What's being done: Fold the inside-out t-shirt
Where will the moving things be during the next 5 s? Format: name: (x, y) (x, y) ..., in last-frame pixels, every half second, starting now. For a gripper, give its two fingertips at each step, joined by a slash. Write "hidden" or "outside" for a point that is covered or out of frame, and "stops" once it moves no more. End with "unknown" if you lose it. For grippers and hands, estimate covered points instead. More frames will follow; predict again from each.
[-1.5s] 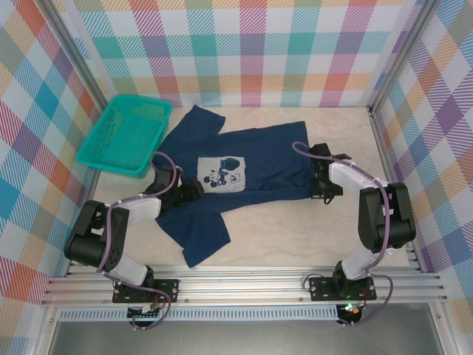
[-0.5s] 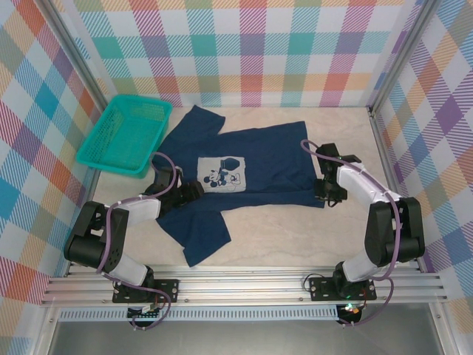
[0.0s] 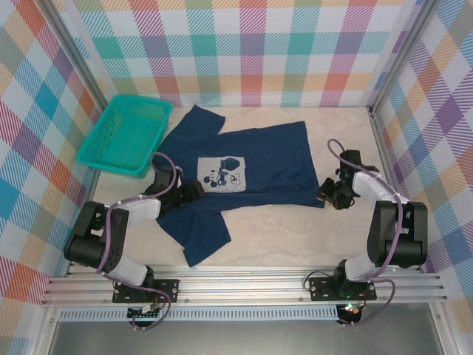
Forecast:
robot's left gripper: (186, 196)/(199, 190) (186, 196)/(199, 190) (185, 197)/(199, 190) (186, 197)/(200, 190) (186, 198)/(200, 191) (186, 199)/(200, 193) (185, 204)/(200, 199) (198, 224)/(216, 226) (195, 250)/(211, 255) (193, 257)/(204, 260) (199, 258)/(199, 259)
robot's right gripper: (320, 198)/(328, 203) (318, 198)/(323, 201) (318, 199)/(323, 202) (317, 199)/(323, 202) (319, 198)/(325, 201) (321, 199)/(323, 200) (322, 191)/(322, 191) (322, 186)/(322, 186) (318, 182)/(318, 182) stops

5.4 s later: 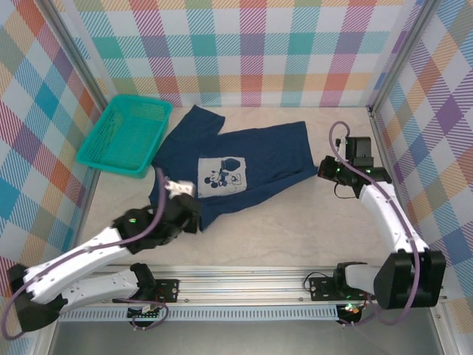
navy blue t-shirt: (225, 168) (228, 157) (228, 166) (229, 175) (218, 121) (217, 154) (227, 184) (237, 182) (236, 180) (237, 178) (244, 175)
robot's left gripper: (192, 210)/(192, 210) (123, 140)/(123, 140) (48, 102)/(48, 102) (127, 41)/(127, 41) (107, 52)/(107, 52) (39, 80)/(39, 80) (145, 51)/(145, 51) (180, 115)/(191, 115) (171, 143)/(185, 138) (173, 192)/(187, 186) (179, 184)/(193, 179)
robot's right gripper: (322, 167)/(322, 167) (353, 128)/(353, 128) (394, 130)/(394, 130) (368, 102)/(368, 102) (374, 103)/(374, 103) (392, 123)/(392, 123) (353, 102)/(353, 102) (301, 117)/(311, 117) (293, 160)/(304, 162) (314, 178)/(323, 181) (332, 172)/(341, 175)

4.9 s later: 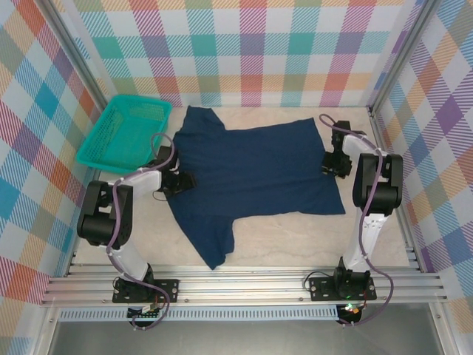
robot's left gripper: (178, 190)/(191, 184) (179, 177)/(194, 172) (196, 225)/(211, 222) (185, 235)/(201, 230) (188, 226)/(205, 223) (196, 244)/(212, 241) (197, 230)/(213, 228) (198, 225)/(214, 224) (195, 226)/(211, 225) (183, 252)/(198, 250) (190, 259)/(198, 258)
robot's right gripper: (328, 173)/(337, 176) (322, 168)/(334, 171) (308, 187)/(319, 190) (311, 190)/(321, 194) (310, 194)/(321, 199) (307, 190)/(319, 194) (333, 194)/(346, 202) (337, 209)/(347, 216) (339, 212)/(341, 213) (338, 208)/(338, 209) (337, 208)/(338, 209)

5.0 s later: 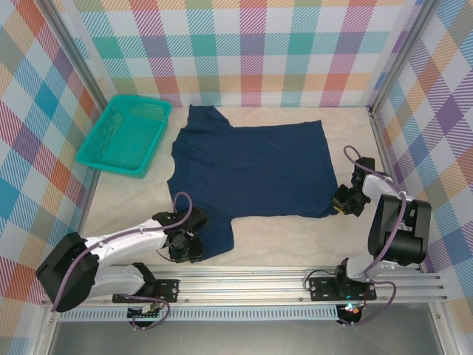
navy blue t-shirt: (245, 176) (244, 174) (243, 166) (244, 158) (244, 155) stops
robot's left gripper: (190, 259)/(198, 258) (194, 250)/(194, 250) (188, 202)/(188, 202) (184, 165)/(184, 165) (181, 160)/(181, 160) (182, 155)/(182, 155) (185, 145)/(185, 145) (186, 135)/(186, 135) (186, 144)/(186, 144) stops
robot's right gripper: (337, 208)/(338, 209) (337, 210)/(338, 210) (340, 188)/(341, 189) (336, 169)/(338, 171) (331, 162)/(333, 164) (330, 158)/(332, 160) (328, 152)/(335, 156) (326, 156)/(335, 161) (310, 153)/(319, 157) (301, 155)/(310, 158) (304, 155)/(311, 158)

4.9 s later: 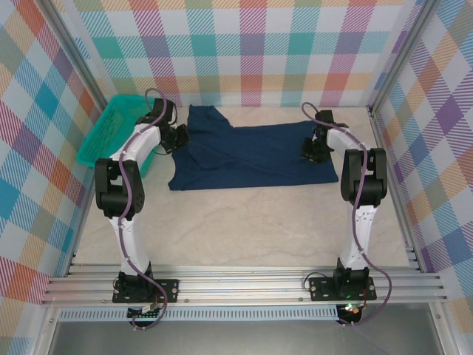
robot's left gripper: (185, 143)/(185, 143) (181, 148)/(187, 145) (174, 169)/(184, 163) (175, 177)/(182, 174) (179, 180)/(182, 178) (179, 180)/(181, 179) (179, 181)/(181, 180) (179, 181)/(180, 180) (180, 181)/(180, 180) (179, 179)/(179, 179) (178, 186)/(178, 186)
robot's right gripper: (304, 156)/(310, 159) (304, 155)/(311, 158) (296, 161)/(305, 165) (229, 168)/(239, 164) (207, 167)/(214, 158) (203, 169)/(209, 161) (207, 170)/(209, 166) (211, 166)/(212, 165) (214, 161)/(215, 161) (214, 147)/(214, 147) (217, 138)/(217, 138)

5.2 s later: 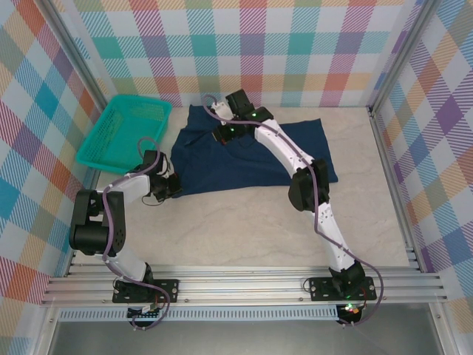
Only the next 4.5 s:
navy blue t-shirt: (243, 153) (243, 154) (242, 154) (245, 159) (249, 169) (247, 178) (247, 178) (247, 178) (246, 185) (245, 190)
robot's left gripper: (178, 190)/(178, 190) (175, 194)/(177, 193) (172, 182)/(181, 177) (184, 188)/(194, 183) (181, 198)/(191, 193) (175, 191)/(188, 185) (189, 149)/(201, 144) (192, 181)/(205, 177) (188, 197)/(202, 194) (187, 152)/(202, 149)
robot's right gripper: (216, 135)/(216, 135) (231, 140)/(235, 139) (270, 159)/(278, 157) (315, 171)/(322, 174) (324, 195)/(332, 197) (314, 175)/(325, 178) (311, 148)/(323, 150) (310, 160)/(323, 161) (313, 170)/(326, 171) (310, 161)/(323, 163)

